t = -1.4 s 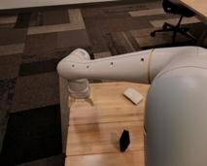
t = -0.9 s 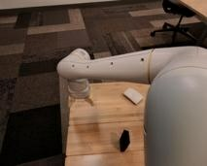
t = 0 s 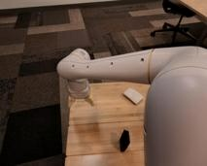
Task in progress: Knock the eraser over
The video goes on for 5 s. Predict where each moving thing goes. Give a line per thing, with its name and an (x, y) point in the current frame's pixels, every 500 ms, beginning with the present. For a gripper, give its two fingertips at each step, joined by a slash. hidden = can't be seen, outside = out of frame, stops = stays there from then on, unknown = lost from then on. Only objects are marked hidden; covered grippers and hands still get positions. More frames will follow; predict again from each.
black rectangular eraser: (125, 141) (125, 141) (125, 141) (125, 141) (125, 141) (125, 141) (125, 141) (125, 141) (125, 141) (125, 141) (132, 143)
robot gripper: (70, 106)/(93, 105) (70, 106)/(93, 105) (70, 106)/(93, 105) (70, 106)/(93, 105) (70, 106)/(93, 105) (70, 106)/(93, 105) (68, 107)/(92, 105) (66, 113)/(91, 112) (71, 121)/(97, 122) (85, 126)/(110, 130) (97, 129)/(123, 136)

